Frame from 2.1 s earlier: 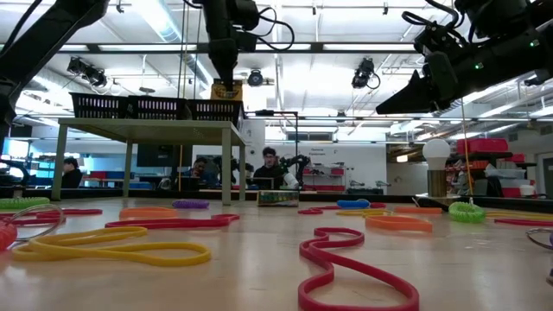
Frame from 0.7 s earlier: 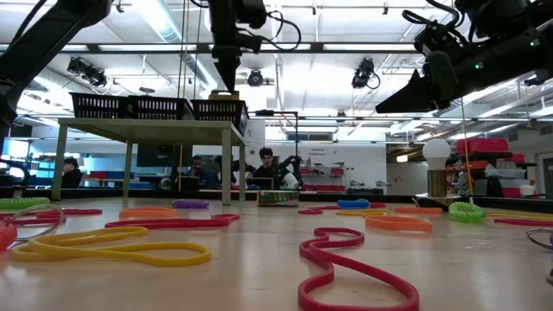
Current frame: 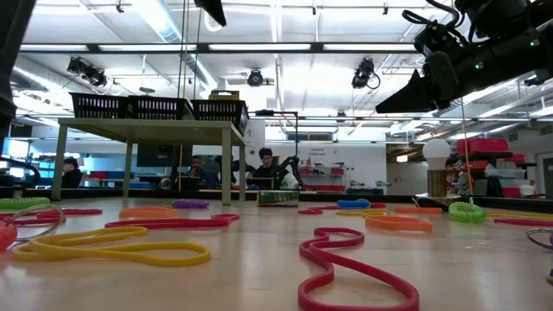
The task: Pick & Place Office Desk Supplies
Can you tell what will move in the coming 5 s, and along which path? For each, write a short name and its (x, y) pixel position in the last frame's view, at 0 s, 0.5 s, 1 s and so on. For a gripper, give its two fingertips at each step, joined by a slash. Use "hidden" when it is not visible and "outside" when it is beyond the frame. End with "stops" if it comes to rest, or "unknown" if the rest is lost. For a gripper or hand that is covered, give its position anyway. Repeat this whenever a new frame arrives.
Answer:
orange wristband: (148, 213) (148, 213) (148, 213) (148, 213) (148, 213) (148, 212) (149, 207) (165, 148) (159, 74) (140, 67) hidden
robot's left gripper: (225, 23)/(225, 23) (242, 16)/(242, 15) (274, 27)/(274, 27) (268, 57)/(268, 54) (169, 173)/(167, 171) (167, 203)/(170, 204) (153, 223)/(155, 224) (185, 121)/(185, 120) (167, 58)/(168, 58) (132, 66)/(132, 66) (127, 91)/(129, 91)
robot's right gripper: (376, 109)/(376, 109) (376, 107)/(376, 107) (374, 102)/(374, 102) (374, 103)/(374, 103) (374, 102)/(374, 103) (374, 102)/(374, 103) (373, 99)/(373, 99) (373, 97)/(373, 98) (369, 86)/(369, 86) (368, 89)/(369, 89) (366, 78)/(366, 78)

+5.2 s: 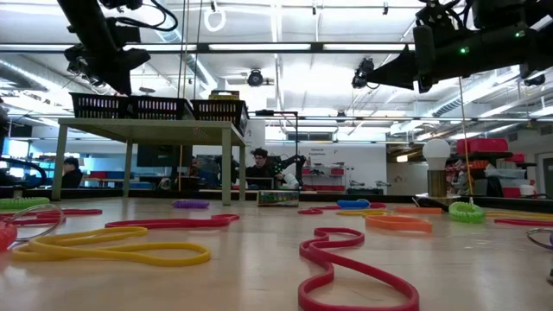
purple spiral hair tie: (191, 204) (191, 204) (191, 204) (191, 204) (192, 204) (192, 191) (186, 125) (180, 60) hidden hidden hidden
robot's left gripper: (124, 92)/(130, 93) (134, 70)/(140, 70) (193, 61)/(193, 61) (207, 139)/(211, 137) (200, 198)/(210, 201) (197, 206)/(197, 206) (205, 98)/(206, 97) (188, 34)/(189, 34) (180, 76)/(181, 76) (170, 99)/(173, 99) (197, 75)/(198, 74)
robot's right gripper: (366, 78)/(366, 78) (366, 78)/(366, 78) (366, 82)/(367, 82) (367, 86)/(367, 86) (367, 88)/(367, 88) (366, 87)/(366, 87) (368, 92)/(368, 92) (371, 98)/(371, 99) stops

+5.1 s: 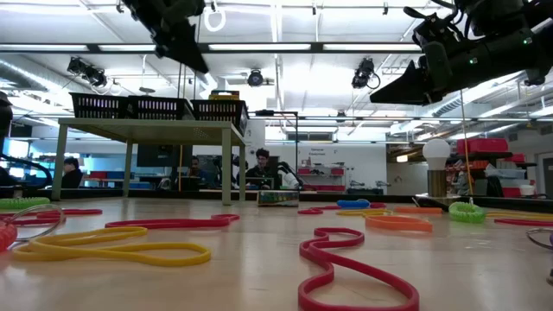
yellow rubber band: (363, 213) (363, 213) (363, 213) (363, 213) (363, 213) (363, 213) (360, 213) (360, 209) (356, 202) (322, 183) (278, 168)
robot's left gripper: (209, 71)/(210, 70) (222, 71)/(222, 69) (212, 96)/(212, 95) (212, 98)/(212, 97) (212, 98)/(212, 97) (212, 98)/(212, 97) (212, 98)/(212, 97) (212, 98)/(212, 97) (213, 90)/(213, 89) (226, 66)/(226, 64) (259, 36)/(258, 32)
robot's right gripper: (371, 98)/(371, 99) (377, 113)/(377, 113) (389, 159)/(391, 162) (370, 191)/(370, 189) (383, 202)/(380, 201) (388, 214)/(384, 211) (377, 211)/(375, 210) (372, 209)/(371, 209) (362, 191)/(362, 191) (292, 150)/(292, 150) (277, 133)/(277, 133)

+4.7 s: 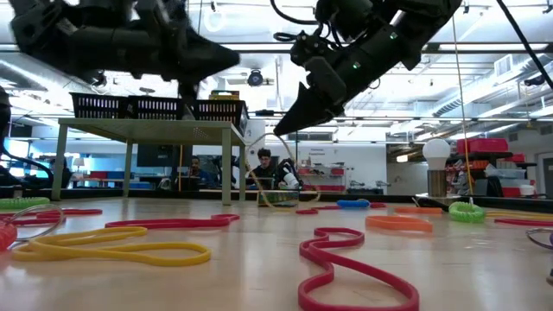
yellow rubber band: (282, 171) (275, 166) (266, 158) (253, 161) (204, 108) (155, 54) (120, 65) hidden hidden hidden hidden
robot's left gripper: (240, 58)/(240, 55) (249, 88)/(249, 86) (253, 125)/(256, 117) (242, 130)/(242, 130) (204, 71)/(204, 71) (161, 22)/(161, 22) (121, 36)/(121, 36) (122, 48)/(122, 48) (121, 81)/(121, 81) (107, 84)/(113, 88) (122, 65)/(129, 67)
robot's right gripper: (277, 133)/(277, 133) (279, 128)/(279, 128) (268, 106)/(268, 106) (267, 103)/(267, 104) (271, 110)/(272, 112) stops

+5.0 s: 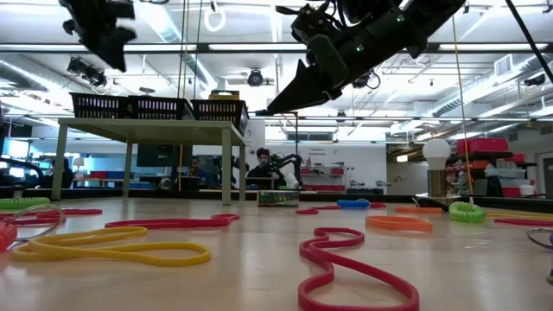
yellow and green crayon box: (278, 199) (278, 199) (278, 199) (278, 199) (278, 199) (278, 199) (278, 199) (278, 199) (275, 199) (276, 194) (281, 187)
robot's left gripper: (118, 66)/(126, 69) (179, 61)/(179, 60) (196, 62)/(196, 62) (207, 78)/(207, 78) stops
robot's right gripper: (270, 110)/(271, 110) (279, 101)/(279, 101) (312, 115)/(313, 115) (341, 120)/(342, 121) (354, 121)/(359, 128) (354, 140)/(367, 148) (339, 156)/(344, 158) (307, 174)/(321, 183) (286, 192)/(301, 200) (287, 192)/(289, 193) (299, 164)/(299, 164)

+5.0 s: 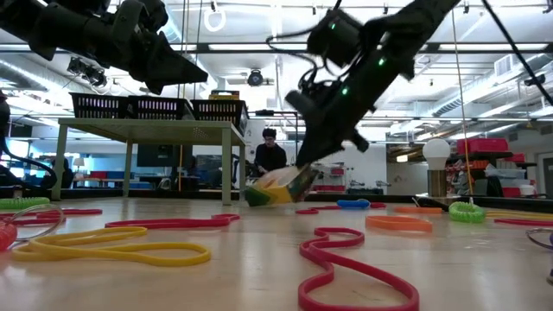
yellow and green crayon box: (281, 187) (316, 193) (351, 200) (362, 203) (356, 203) (351, 202) (348, 196) (344, 170) (310, 142) (278, 139) (261, 153)
red rubber band: (319, 210) (326, 210) (333, 211) stops
robot's right gripper: (299, 164)/(299, 164) (312, 105)/(312, 105) (382, 146)/(382, 146) (383, 193)/(413, 206) (380, 193)/(399, 202) (374, 202)/(393, 210) (377, 195)/(378, 196) (373, 167)/(373, 167) (325, 95)/(325, 95) (280, 123)/(280, 123) (248, 141)/(248, 141)

